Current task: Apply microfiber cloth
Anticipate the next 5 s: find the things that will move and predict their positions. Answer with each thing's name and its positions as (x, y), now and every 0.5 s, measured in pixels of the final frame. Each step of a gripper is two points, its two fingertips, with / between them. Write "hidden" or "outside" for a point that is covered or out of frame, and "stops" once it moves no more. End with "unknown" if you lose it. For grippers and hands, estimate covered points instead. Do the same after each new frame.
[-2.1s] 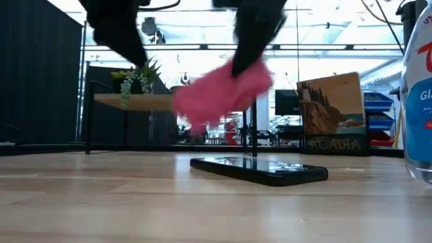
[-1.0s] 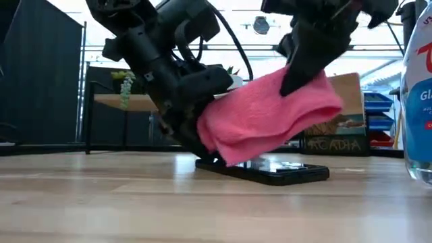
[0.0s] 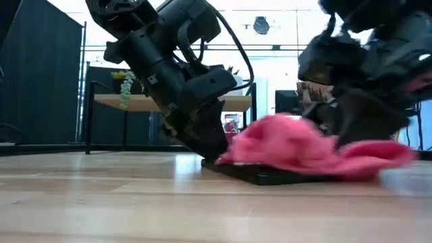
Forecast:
pink microfiber cloth: (312, 150) (263, 146) (227, 147) (225, 152) (243, 138) (288, 100) (259, 117) (218, 151) (229, 143) (236, 89) (326, 142)
black smartphone: (267, 171) (258, 170) (255, 171) (273, 176) (286, 179) (273, 175) (272, 175) (281, 177) (315, 183) (298, 177) (294, 176)
left gripper: (213, 161)/(224, 159) (211, 161)/(223, 159) (211, 161)/(222, 159) (211, 161)/(223, 159) (213, 147)/(225, 144) (223, 124)/(233, 119) (222, 158)/(233, 155) (215, 162)/(226, 161) (216, 157)/(228, 156) (225, 131)/(237, 128) (234, 147)/(246, 143)
right gripper: (335, 151)/(328, 143) (279, 141)/(277, 133) (248, 139)/(248, 132) (255, 147)/(250, 139) (270, 128)/(263, 118) (310, 73)/(302, 66) (287, 93)/(279, 85) (241, 139)/(237, 131) (262, 130)/(256, 122) (268, 80)/(262, 72) (351, 107)/(337, 99)

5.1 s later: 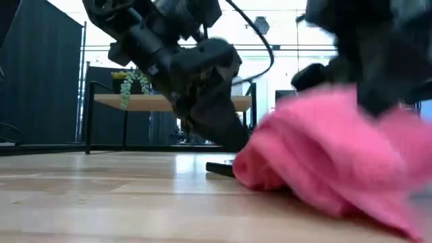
pink microfiber cloth: (348, 159) (325, 140) (278, 125) (268, 101) (271, 131) (271, 138) (302, 143) (324, 137) (278, 140) (348, 144) (348, 146)
black smartphone: (294, 176) (294, 171) (300, 167) (300, 167) (299, 167) (299, 167) (299, 167) (299, 167) (299, 167) (301, 167) (325, 166)
left gripper: (236, 152)/(248, 148) (217, 167)/(236, 160) (224, 164)/(240, 160) (235, 149)/(249, 143) (241, 159)/(253, 155) (242, 162)/(251, 159) (241, 164)/(249, 160) (242, 164)/(250, 160) (241, 164)/(250, 161) (243, 164)/(252, 160) (240, 168)/(249, 164)
right gripper: (371, 117)/(355, 108) (325, 140)/(316, 132) (286, 109)/(283, 101) (273, 90)/(274, 83) (283, 135)/(279, 128) (287, 144)/(281, 137) (324, 145)/(317, 138) (327, 125)/(323, 117) (286, 148)/(284, 140) (357, 136)/(351, 128) (358, 141)/(351, 133)

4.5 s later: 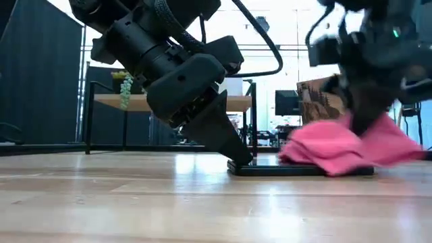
pink microfiber cloth: (348, 144) (348, 146) (348, 148) (320, 132) (299, 120) (317, 131) (336, 141) (345, 148) (341, 150) (337, 152) (341, 148)
black smartphone: (301, 167) (325, 166) (348, 166) (346, 166) (335, 166) (335, 166) (335, 166) (323, 166) (293, 167) (264, 168) (245, 168)
left gripper: (243, 164)/(252, 160) (240, 168)/(249, 164) (238, 172)/(247, 168) (235, 173)/(244, 170) (234, 165)/(242, 160) (234, 143)/(244, 137) (234, 121)/(245, 114) (234, 115)/(245, 108) (234, 134)/(243, 128) (233, 152)/(242, 148) (233, 164)/(242, 160)
right gripper: (357, 136)/(351, 128) (358, 141)/(351, 133) (359, 146)/(352, 138) (329, 124)/(324, 115) (305, 106)/(302, 97) (320, 120)/(316, 111) (336, 134)/(331, 125) (344, 144)/(339, 135) (341, 148)/(337, 139) (339, 153)/(335, 142) (349, 149)/(343, 137)

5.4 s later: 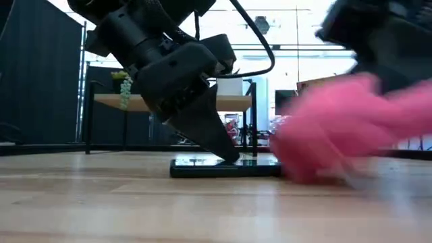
pink microfiber cloth: (351, 126) (243, 70) (250, 109) (252, 120) (249, 87) (238, 95) (235, 139) (253, 143) (260, 141) (267, 139) (317, 144)
black smartphone: (243, 168) (243, 168) (243, 168) (243, 168) (243, 168) (243, 168) (249, 168) (259, 169) (263, 169) (267, 169) (270, 168)
left gripper: (230, 162)/(238, 159) (187, 111)/(194, 106) (204, 144)/(212, 141) (210, 159)/(218, 157) (199, 147)/(208, 143) (190, 141)/(199, 136) (194, 148)/(203, 144) (206, 157)/(215, 153) (211, 159)/(220, 155) (216, 160)/(225, 156) (219, 161)/(228, 157)
right gripper: (379, 101)/(369, 93) (263, 57)/(265, 52) (270, 111)/(268, 104) (271, 126)/(269, 119) (265, 82)/(266, 76) (257, 88)/(258, 82) (258, 140)/(255, 132) (272, 145)/(269, 137) (280, 147)/(276, 139) (288, 149)/(283, 141) (331, 148)/(323, 139)

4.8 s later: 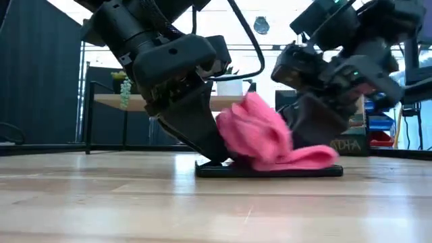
pink microfiber cloth: (271, 138) (346, 146) (343, 151) (333, 141) (351, 99) (370, 57) (378, 105) (386, 152) (307, 91) (365, 169) (296, 132)
black smartphone: (269, 169) (270, 168) (261, 169) (259, 170) (285, 172) (311, 174) stops
left gripper: (219, 161)/(228, 157) (215, 141)/(224, 135) (207, 132)/(217, 126) (214, 160)/(225, 156) (235, 148)/(248, 140) (255, 135)/(271, 124) (254, 148)/(271, 141) (253, 161)/(271, 157) stops
right gripper: (292, 151)/(287, 142) (361, 137)/(352, 129) (366, 136)/(357, 126) (359, 133)/(349, 124) (379, 81)/(369, 73) (400, 28)/(389, 22) (398, 82)/(386, 75) (396, 136)/(382, 128) (333, 92)/(324, 84) (390, 144)/(375, 135) (323, 112)/(314, 102)

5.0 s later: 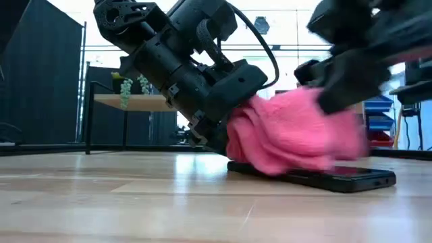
pink microfiber cloth: (296, 132) (352, 145) (354, 148) (320, 144) (285, 140) (335, 146) (373, 152) (359, 148) (362, 143) (362, 146) (358, 151)
black smartphone: (311, 174) (304, 175) (301, 175) (301, 175) (301, 175) (299, 176) stops
left gripper: (252, 164)/(271, 161) (252, 164)/(271, 161) (252, 164)/(271, 161) (252, 164)/(271, 161) (252, 164)/(271, 161) (252, 164)/(271, 161) (252, 164)/(271, 161) (253, 165)/(267, 161) (235, 133)/(246, 128) (226, 120)/(239, 113) (222, 117)/(236, 107)
right gripper: (323, 112)/(314, 102) (374, 133)/(361, 124) (377, 141)/(363, 132) (347, 140)/(337, 132) (318, 140)/(310, 131) (375, 131)/(363, 122) (394, 133)/(384, 124) (366, 135)/(361, 127) (364, 121)/(382, 113) (360, 114)/(397, 106) (353, 109)/(404, 102)

